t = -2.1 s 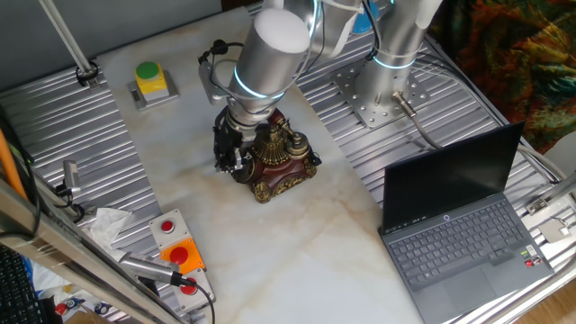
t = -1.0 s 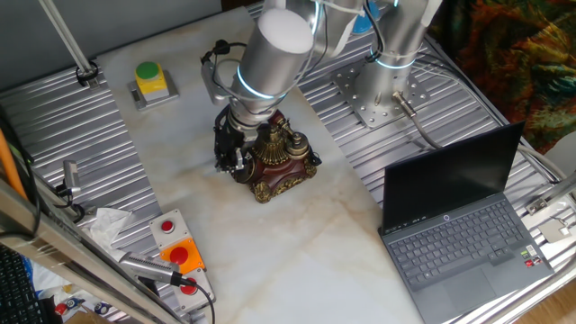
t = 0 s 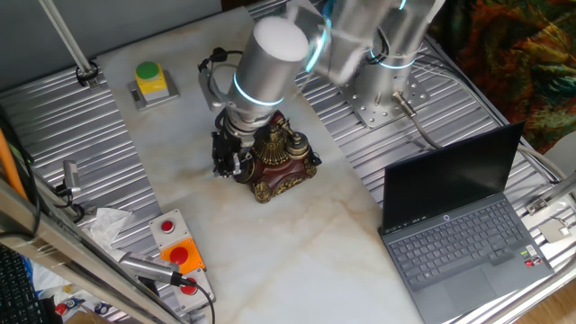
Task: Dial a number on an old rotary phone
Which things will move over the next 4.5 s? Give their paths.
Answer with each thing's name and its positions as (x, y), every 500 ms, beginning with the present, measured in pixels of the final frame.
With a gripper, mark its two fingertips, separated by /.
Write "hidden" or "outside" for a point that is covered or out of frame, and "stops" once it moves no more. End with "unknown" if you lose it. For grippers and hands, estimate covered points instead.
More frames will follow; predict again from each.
translucent pen: (222, 175) (222, 169) (221, 165) (217, 169) (215, 170) (215, 168) (218, 167) (223, 170) (226, 168) (229, 165)
gripper: (216, 174)/(215, 172) (216, 171)/(215, 169) (219, 163)/(218, 161) (215, 173)/(214, 171) (216, 168)/(215, 166) (216, 168)/(215, 165) (216, 168)/(215, 166) (221, 170)/(219, 168) (222, 167)/(220, 165) (225, 165)/(224, 162)

